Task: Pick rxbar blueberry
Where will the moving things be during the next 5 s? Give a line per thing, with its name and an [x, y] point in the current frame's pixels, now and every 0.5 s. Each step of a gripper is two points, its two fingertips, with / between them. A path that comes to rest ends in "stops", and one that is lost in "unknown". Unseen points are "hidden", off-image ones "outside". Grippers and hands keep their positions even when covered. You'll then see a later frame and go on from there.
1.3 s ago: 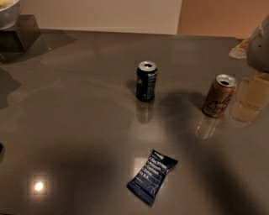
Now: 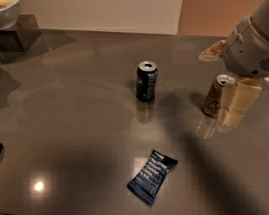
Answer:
robot gripper: [200, 58]/[222, 130] [175, 73]/[207, 142] [157, 91]/[199, 158] [150, 107]/[200, 173] [142, 124]/[200, 188] [139, 131]/[200, 194] [135, 137]/[198, 197] [135, 140]/[198, 199] [138, 148]/[190, 197] [147, 159]/[176, 186] [153, 160]/[174, 179]

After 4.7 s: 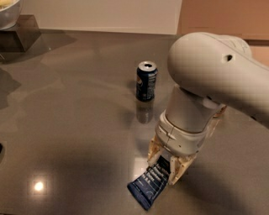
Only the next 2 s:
blue RXBAR snack bar: [152, 182] [156, 174] [163, 163] [161, 149] [159, 135]
robot gripper: [150, 163]/[171, 183] [156, 157]/[176, 176] [163, 146]/[183, 166] [166, 133]/[178, 144] [169, 120]/[174, 123]

